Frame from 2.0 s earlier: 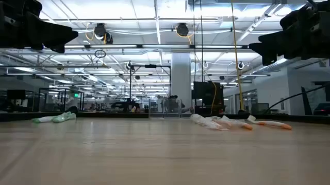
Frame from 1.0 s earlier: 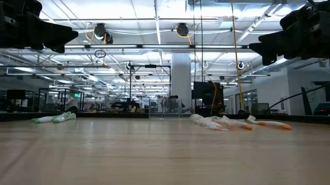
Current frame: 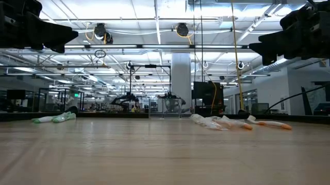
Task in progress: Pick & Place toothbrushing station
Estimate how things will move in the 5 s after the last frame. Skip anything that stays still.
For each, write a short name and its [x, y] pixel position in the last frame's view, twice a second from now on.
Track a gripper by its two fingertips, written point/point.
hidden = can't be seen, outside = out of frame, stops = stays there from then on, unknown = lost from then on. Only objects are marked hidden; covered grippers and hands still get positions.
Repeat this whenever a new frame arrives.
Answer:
robot's right gripper: [260, 53]/[251, 59] [260, 53]/[251, 59] [260, 51]/[251, 59] [253, 37]/[248, 50] outside outside outside outside outside outside outside

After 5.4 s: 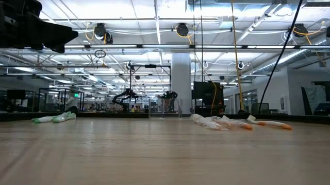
small blue mouthwash bottle: hidden hidden hidden hidden hidden hidden hidden hidden hidden [316, 101] [252, 86]
robot's right gripper: outside outside outside outside outside outside outside outside outside outside/[320, 72] [258, 69]/[251, 72]

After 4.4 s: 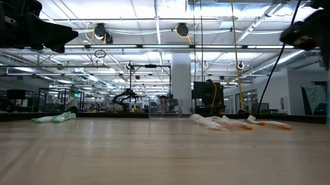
small blue mouthwash bottle: [328, 104] [265, 89] [201, 75] [180, 74] [172, 73] [166, 73] [170, 78] [181, 85] [181, 86] [182, 83] [181, 82]
robot's left gripper: [79, 34]/[73, 31] [79, 34]/[73, 31] [79, 34]/[73, 31] [79, 34]/[73, 31] [79, 34]/[73, 31] [79, 34]/[73, 31] [79, 34]/[73, 31] [79, 34]/[73, 31] [79, 34]/[73, 31] [79, 34]/[73, 31] [79, 28]/[73, 21]
robot's right gripper: outside [272, 69]/[263, 73] [203, 60]/[201, 63] [185, 65]/[186, 66] [180, 62]/[181, 63] [168, 58]/[170, 60] [169, 65]/[171, 66] [184, 76]/[185, 77] [183, 76]/[185, 77] [187, 70]/[186, 73] [186, 68]/[185, 71]

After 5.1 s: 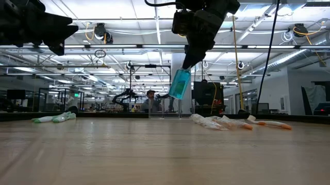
small blue mouthwash bottle: [180, 82] [174, 79] [171, 77] [169, 76] [167, 76] [167, 75] [171, 64] [177, 47] [180, 39] stops
robot's left gripper: [79, 28]/[73, 22] [96, 51]/[96, 45] [137, 68]/[141, 65] [167, 70]/[171, 67] [171, 73]/[175, 71] [173, 71]/[175, 70] [181, 53]/[182, 51] [181, 45]/[182, 42] [184, 33]/[185, 30] [185, 31]/[186, 28] [185, 33]/[186, 26]
robot's right gripper: [185, 68]/[185, 71] [179, 65]/[178, 68] [173, 63]/[173, 65] [172, 63]/[172, 65] [172, 63]/[172, 65] [171, 62]/[171, 65] [192, 68]/[194, 71] [185, 53]/[186, 59] [177, 41]/[177, 48] [175, 39]/[175, 43] [176, 44]/[175, 46]

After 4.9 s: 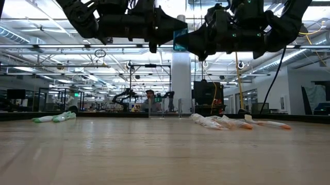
small blue mouthwash bottle: [180, 35] [180, 43] [181, 45] [181, 46] [181, 47] [181, 47] [181, 47] [176, 43] [171, 49] [169, 67] [169, 85]
robot's left gripper: [186, 31]/[187, 25] [174, 36]/[176, 30] [176, 46]/[176, 40] [179, 30]/[178, 21] [180, 44]/[180, 38] [178, 40]/[178, 34] [179, 37]/[179, 34] [176, 33]/[177, 31] [168, 38]/[170, 36] [165, 72]/[166, 71] [167, 82]/[169, 81]
robot's right gripper: [175, 41]/[175, 44] [176, 50]/[176, 52] [176, 52]/[176, 54] [176, 52]/[176, 54] [176, 53]/[176, 55] [177, 54]/[176, 56] [177, 53]/[176, 56] [177, 56]/[177, 61] [182, 51]/[181, 57] [203, 32]/[201, 39] [203, 33]/[201, 39]

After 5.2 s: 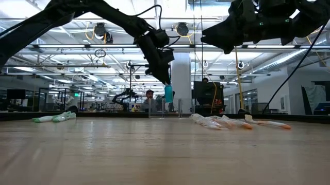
small blue mouthwash bottle: [169, 92] [168, 97] [167, 98] [167, 107] stops
robot's left gripper: [168, 85]/[170, 84] [166, 89]/[168, 89] [166, 90]/[169, 89] [167, 98]/[169, 98] [166, 97]/[168, 98] [163, 97]/[169, 98] [163, 93]/[169, 94] [166, 61]/[171, 59] [160, 18]/[161, 10] [129, 1]/outside [129, 4]/outside
robot's right gripper: [203, 33]/[201, 39] [203, 33]/[201, 39] [203, 33]/[201, 39] [203, 33]/[201, 39] [203, 33]/[201, 39] [203, 34]/[201, 40] [203, 34]/[201, 40] [204, 36]/[202, 42] [223, 14]/[215, 24] outside outside

